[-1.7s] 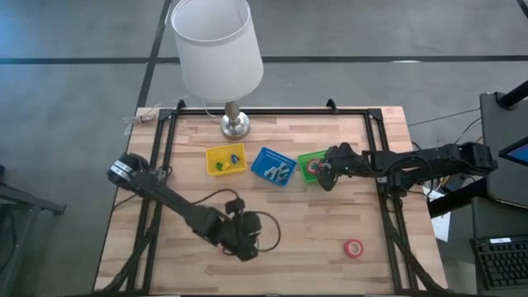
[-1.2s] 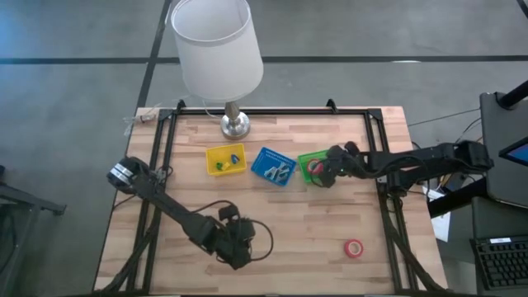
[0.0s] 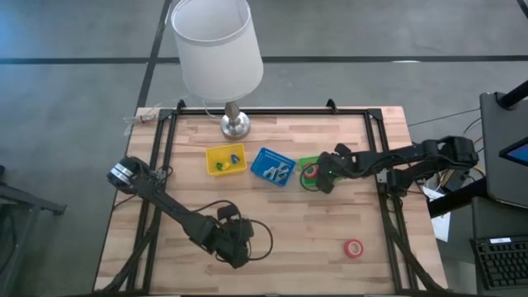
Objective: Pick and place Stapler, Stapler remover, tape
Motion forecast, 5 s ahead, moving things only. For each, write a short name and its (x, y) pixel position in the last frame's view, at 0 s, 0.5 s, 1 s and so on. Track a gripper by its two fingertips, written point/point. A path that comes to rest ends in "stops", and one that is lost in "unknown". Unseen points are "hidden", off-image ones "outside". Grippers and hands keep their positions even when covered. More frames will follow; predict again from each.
robot's left gripper: (246, 230)/(249, 239) (247, 230)/(249, 239) (247, 229)/(250, 238) (247, 229)/(249, 238) (231, 233)/(233, 241) (218, 231)/(221, 239) (242, 221)/(243, 223) (260, 180)/(262, 182) (265, 174)/(267, 176) (268, 174)/(271, 177) (269, 176)/(272, 179)
robot's right gripper: (320, 171)/(324, 165) (317, 167)/(321, 161) (316, 173)/(319, 167) (314, 173)/(317, 166) (313, 175)/(316, 168) (313, 175)/(316, 168) (302, 182)/(304, 176) (286, 185)/(287, 179) (281, 186)/(282, 179) (275, 192)/(275, 184) (271, 192)/(271, 185)

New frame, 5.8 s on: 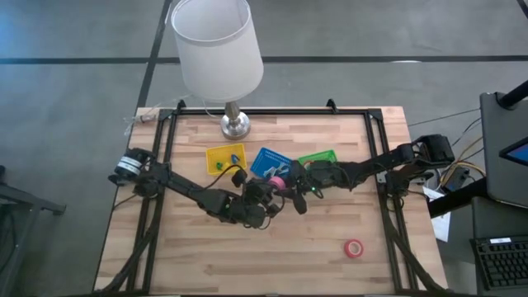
pink tape roll: (276, 184) (296, 174) (320, 167) (325, 163) (324, 165) (324, 166) (324, 164) stops
robot's right gripper: (274, 190)/(274, 186) (294, 184)/(295, 180) (317, 175)/(319, 171) (319, 171)/(321, 168) (318, 169)/(320, 166) (320, 171)/(322, 166) (321, 165)/(324, 161) (326, 167)/(328, 163) (328, 182)/(329, 178) (338, 216)/(339, 212) (351, 248)/(350, 243)

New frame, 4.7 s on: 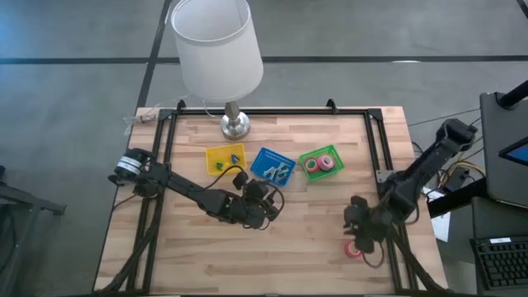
red tape roll: (353, 248) (353, 248) (353, 248) (353, 248) (353, 248) (348, 242) (329, 213) (319, 177) (315, 166) stops
robot's right gripper: (343, 232)/(343, 227) (353, 248)/(352, 243) (352, 244)/(351, 239) (353, 244)/(352, 239) (352, 243)/(351, 239) (346, 238)/(345, 235) (324, 208)/(324, 206) (320, 170)/(321, 168) (319, 163)/(320, 160) (316, 162)/(318, 158) (313, 171)/(317, 163)

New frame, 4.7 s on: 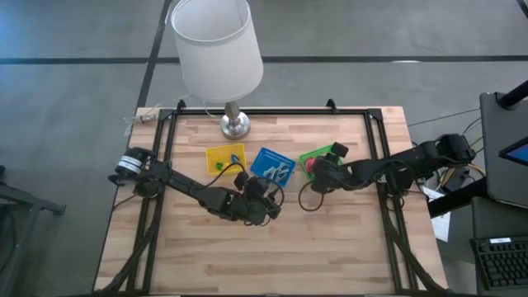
robot's left gripper: (271, 181)/(278, 187) (271, 181)/(278, 187) (271, 182)/(278, 188) (269, 186)/(275, 193) (248, 183)/(252, 190) (237, 194)/(237, 194) (230, 191)/(230, 191) (247, 209)/(247, 209) (253, 199)/(253, 200) (233, 188)/(233, 189) (221, 183)/(221, 183)
robot's right gripper: (316, 163)/(319, 157) (314, 165)/(318, 158) (314, 166)/(318, 159) (316, 173)/(319, 166) (326, 186)/(326, 183) (323, 206)/(323, 206) (329, 213)/(329, 213) (331, 200)/(331, 200) (329, 195)/(329, 195) (331, 193)/(331, 193) (331, 191)/(331, 191)

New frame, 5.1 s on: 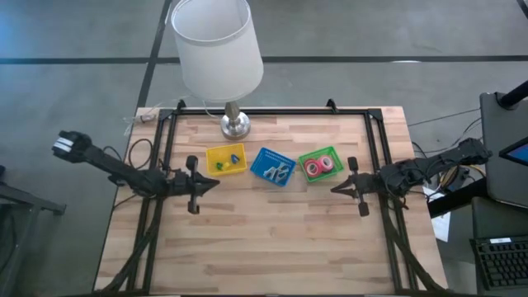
robot's left gripper: (219, 182)/(220, 182) (215, 174)/(215, 175) (210, 171)/(210, 171) (203, 164)/(203, 164) (202, 166)/(202, 166) (204, 171)/(204, 171) (206, 173)/(206, 173) (208, 177)/(208, 177) stops
robot's right gripper: (331, 191)/(331, 191) (333, 190)/(333, 190) (338, 188)/(338, 188) (342, 186)/(342, 186) (341, 183)/(341, 183) (337, 185)/(337, 185) stops

